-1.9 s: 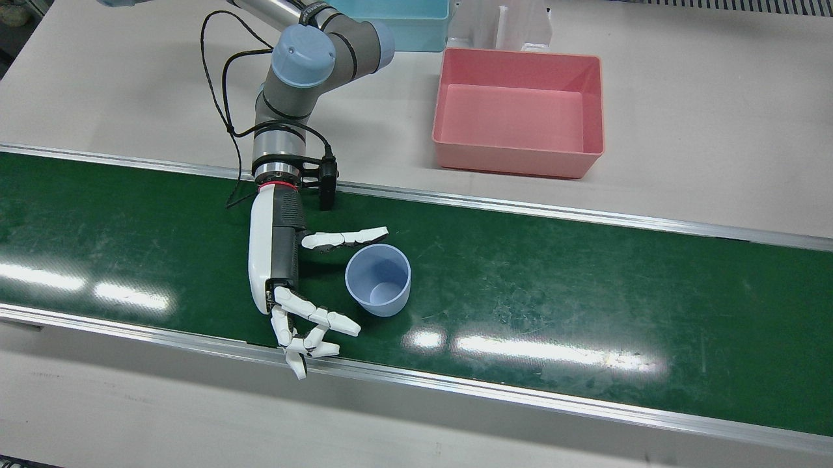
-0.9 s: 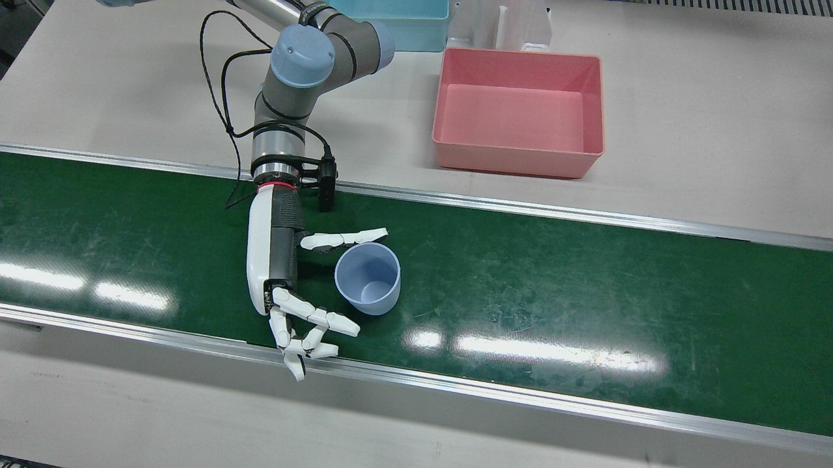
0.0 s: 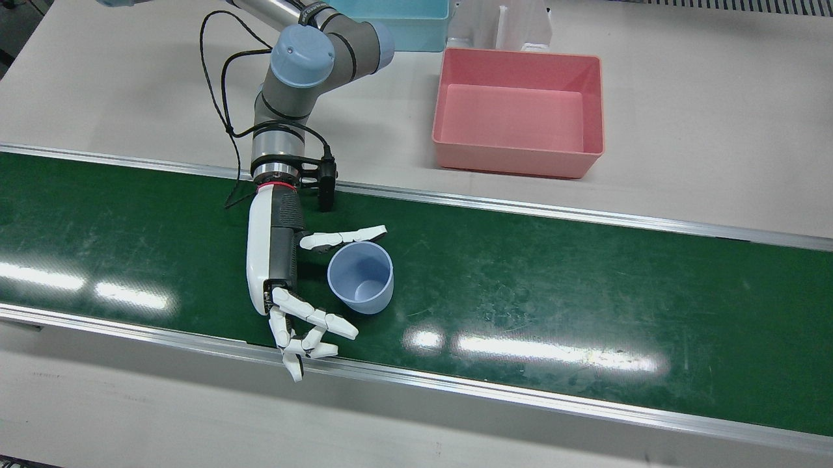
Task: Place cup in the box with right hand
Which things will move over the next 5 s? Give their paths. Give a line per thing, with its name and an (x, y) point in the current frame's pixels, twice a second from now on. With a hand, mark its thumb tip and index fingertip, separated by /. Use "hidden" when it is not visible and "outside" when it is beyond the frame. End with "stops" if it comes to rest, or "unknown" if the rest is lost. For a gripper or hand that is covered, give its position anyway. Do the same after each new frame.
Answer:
light blue plastic cup: (361, 277) (356, 277) (352, 272) (348, 267) (360, 239) (391, 187) (451, 118) (494, 74) (502, 73) (511, 72) (515, 77)
white five-fingered robot hand: (385, 229)/(357, 334) (386, 229)/(358, 333) (383, 228)/(357, 317) (380, 227)/(357, 298) (382, 202)/(372, 259) (392, 150)/(405, 199) (447, 89)/(473, 122) (490, 51)/(522, 74) (500, 50)/(530, 75) (509, 50)/(538, 75) (514, 55)/(542, 82)

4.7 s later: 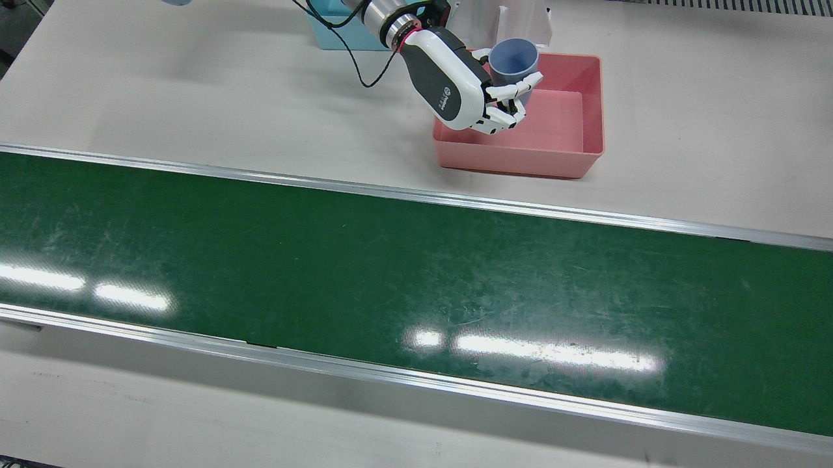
light blue plastic cup: (514, 72) (515, 81) (515, 89) (511, 81) (507, 73) (515, 90) (526, 115) (543, 113) (561, 106) (570, 103) (570, 103)
white five-fingered robot hand: (513, 49)/(541, 75) (514, 58)/(542, 86) (515, 66)/(542, 95) (511, 60)/(538, 89) (506, 55)/(533, 82) (505, 41)/(537, 92) (506, 25)/(542, 106) (457, 55)/(495, 110) (400, 91)/(440, 113) (352, 129)/(385, 137) (297, 172)/(318, 185)

